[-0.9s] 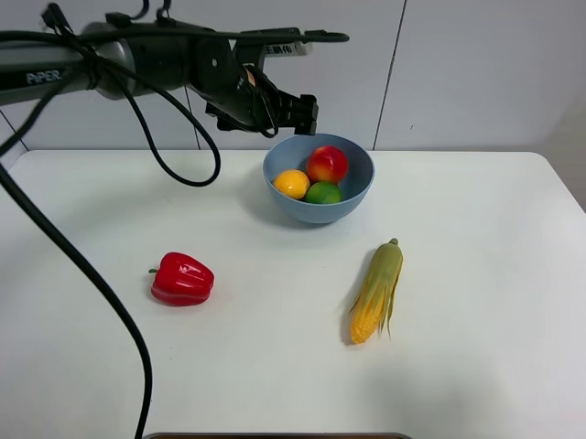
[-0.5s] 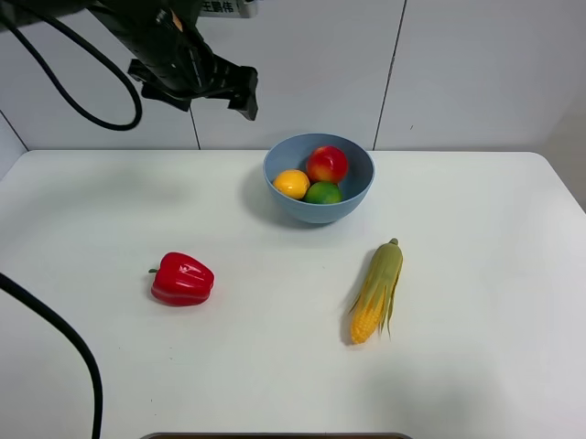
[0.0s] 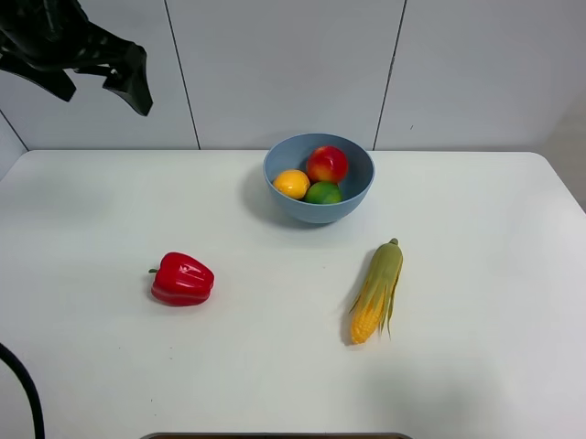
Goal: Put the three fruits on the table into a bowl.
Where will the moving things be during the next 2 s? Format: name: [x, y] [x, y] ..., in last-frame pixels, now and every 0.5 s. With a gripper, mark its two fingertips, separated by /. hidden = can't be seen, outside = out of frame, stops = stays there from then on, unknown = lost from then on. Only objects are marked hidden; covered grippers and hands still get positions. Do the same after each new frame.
black robot gripper: [69, 101]/[146, 115] [11, 173]/[57, 183] outside outside outside

